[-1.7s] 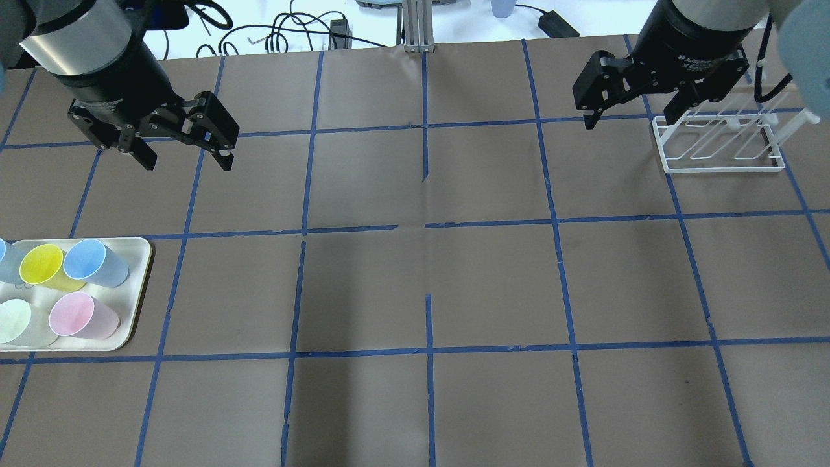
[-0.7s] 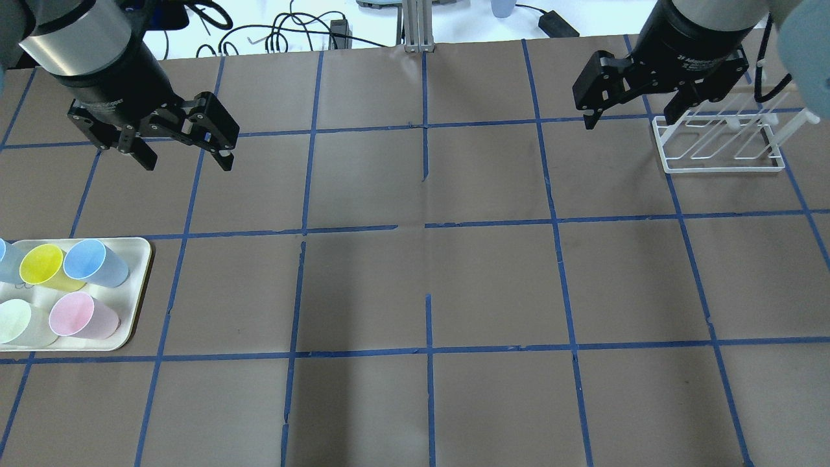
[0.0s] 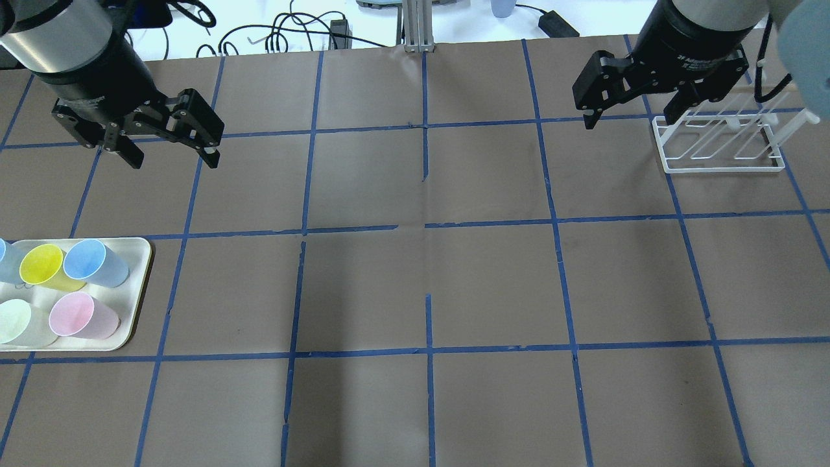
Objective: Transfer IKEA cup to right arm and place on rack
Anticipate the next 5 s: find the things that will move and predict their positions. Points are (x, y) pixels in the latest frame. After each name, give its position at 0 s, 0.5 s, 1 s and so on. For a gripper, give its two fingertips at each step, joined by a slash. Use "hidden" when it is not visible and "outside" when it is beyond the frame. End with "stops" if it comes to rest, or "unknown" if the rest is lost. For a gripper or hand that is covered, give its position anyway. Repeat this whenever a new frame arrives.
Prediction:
yellow plastic cup: (51, 267) (51, 267) (51, 267) (51, 267) (51, 267) (51, 267) (51, 267) (51, 267) (51, 267) (45, 262) (36, 241)
robot's left gripper: (144, 166)/(214, 166) (62, 181)/(117, 190) (16, 189)/(54, 206) outside/(20, 225) outside/(10, 252) outside/(19, 261) (6, 238)/(29, 263) (21, 243)/(42, 266) (32, 251)/(46, 267) (38, 257)/(39, 258) (25, 237)/(26, 238)

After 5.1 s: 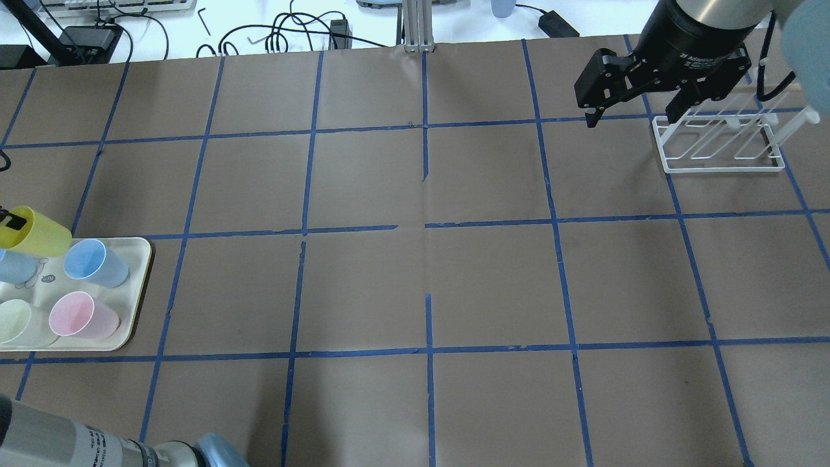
yellow plastic cup: (34, 232) (48, 187) (155, 138) (270, 113) (363, 103) (425, 109) (486, 114) (528, 118) stops
robot's left gripper: (18, 227)/(19, 228) (29, 185)/(29, 185) (147, 140)/(147, 139) (248, 128)/(248, 127) (378, 120)/(378, 119) (473, 128)/(473, 127) (507, 138)/(507, 137) (520, 131)/(520, 130) stops
robot's right gripper: (593, 120)/(667, 117) (595, 119)/(669, 118) (607, 123)/(679, 137) (636, 109)/(693, 155) (660, 68)/(691, 141) (637, 34)/(645, 123) (622, 49)/(629, 141) (607, 75)/(616, 165) (575, 59)/(582, 152) (557, 58)/(566, 150) (541, 75)/(557, 165)

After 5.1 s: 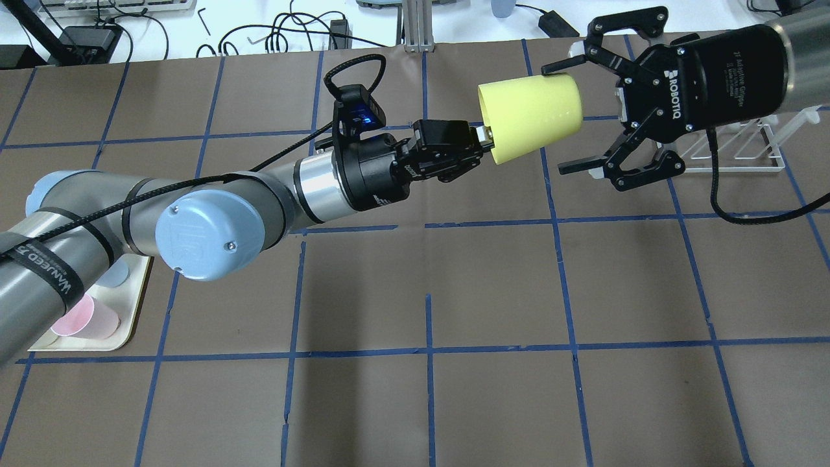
yellow plastic cup: (529, 118) (529, 118) (529, 115) (526, 112) (525, 112) (525, 112) (539, 108) (587, 104) (663, 132) (714, 123) (729, 114)
robot's left gripper: (521, 131)/(521, 130) (521, 131)/(521, 131) (521, 131)/(521, 130) (520, 130)/(520, 129) (521, 132)/(521, 130) (518, 140)/(516, 120) (508, 143)/(504, 112) (474, 132)/(466, 97) (408, 153)/(406, 120) (344, 181)/(367, 160) (244, 174)/(289, 172)
robot's right gripper: (539, 75)/(556, 165) (539, 71)/(554, 155) (540, 61)/(553, 146) (537, 64)/(547, 135) (536, 70)/(546, 135) (536, 70)/(547, 135) (546, 68)/(558, 129) (589, 68)/(611, 122) (658, 105)/(697, 135) (707, 107)/(754, 119) (721, 76)/(766, 81)

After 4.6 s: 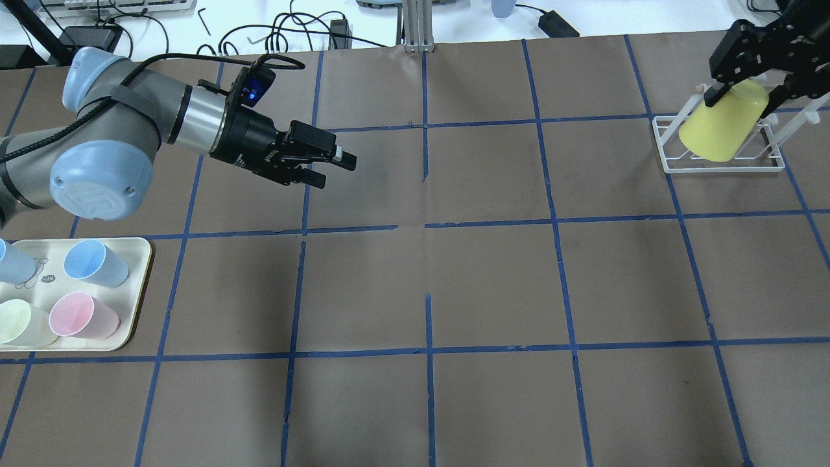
yellow plastic cup: (722, 121) (731, 112) (739, 104) (739, 105) (731, 115) (725, 129) (722, 139) stops
robot's left gripper: (328, 184)/(357, 166) (223, 167)/(271, 168) (162, 120)/(224, 140) (166, 118)/(230, 129) (150, 123)/(216, 123) (161, 124)/(227, 118) (160, 123)/(227, 115) stops
robot's right gripper: (711, 101)/(758, 111) (721, 74)/(766, 79) (733, 82)/(774, 86) (732, 89)/(771, 92) (724, 100)/(762, 103) (717, 102)/(763, 104) (730, 89)/(788, 92) (735, 96)/(803, 100) (699, 123)/(771, 122) (594, 142)/(668, 135) (554, 128)/(627, 117)

